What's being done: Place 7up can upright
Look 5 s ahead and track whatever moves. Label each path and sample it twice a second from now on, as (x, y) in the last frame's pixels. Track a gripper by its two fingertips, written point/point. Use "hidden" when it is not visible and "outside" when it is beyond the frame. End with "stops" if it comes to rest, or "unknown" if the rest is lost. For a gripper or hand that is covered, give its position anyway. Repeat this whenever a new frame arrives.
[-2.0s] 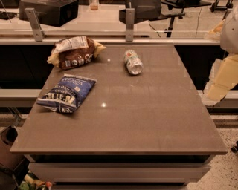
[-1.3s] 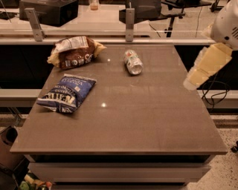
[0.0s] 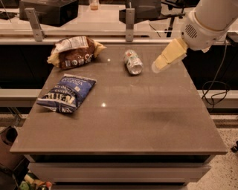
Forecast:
robot gripper with yellow fingers: (154, 70)/(204, 51) (151, 64)/(207, 54) (149, 61)/(207, 55) (146, 55)/(202, 53) (142, 48)/(198, 50) (137, 48)/(190, 52) (130, 47)/(182, 50) (125, 47)/(174, 48) (120, 50)/(165, 51) (116, 55)/(159, 56) (113, 59)/(155, 59)

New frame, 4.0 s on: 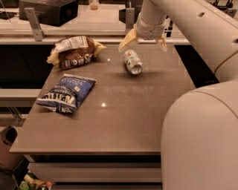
robot gripper with yellow fingers: (120, 50)/(165, 51) (116, 55)/(159, 56) (113, 59)/(155, 59) (113, 59)/(154, 58) (112, 60)/(153, 58) (113, 61)/(148, 59) (118, 63)/(142, 60) (122, 64)/(139, 60) (121, 64)/(138, 60) (121, 64)/(139, 60) (125, 62)/(143, 59)

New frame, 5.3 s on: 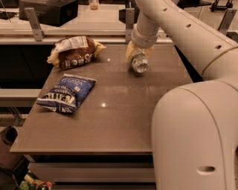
silver and green 7up can: (139, 59) (147, 58) (153, 54) (158, 49) (160, 47) (160, 46) (161, 45) (162, 40) (161, 36) (163, 32) (165, 29)
robot gripper with yellow fingers: (129, 61)/(146, 58) (137, 58)/(155, 55) (143, 53)/(160, 51) (148, 47)/(164, 46) (149, 45)/(165, 44) (149, 44)/(165, 43) (150, 42)/(166, 42) (151, 38)/(166, 38) (151, 34)/(165, 33) (153, 31)/(167, 29) (155, 28)/(168, 26)

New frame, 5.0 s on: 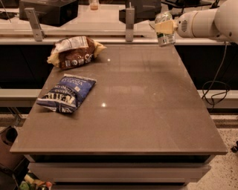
silver and green 7up can: (165, 29) (164, 31) (161, 34) (157, 38) (155, 43) (152, 49) (151, 53) (152, 54) stops
robot gripper with yellow fingers: (155, 28)/(168, 26) (154, 30)/(167, 27) (151, 33)/(164, 30) (148, 38)/(160, 34) (146, 42)/(157, 39) (144, 47)/(155, 44) (143, 51)/(154, 47) (144, 52)/(155, 48) stops

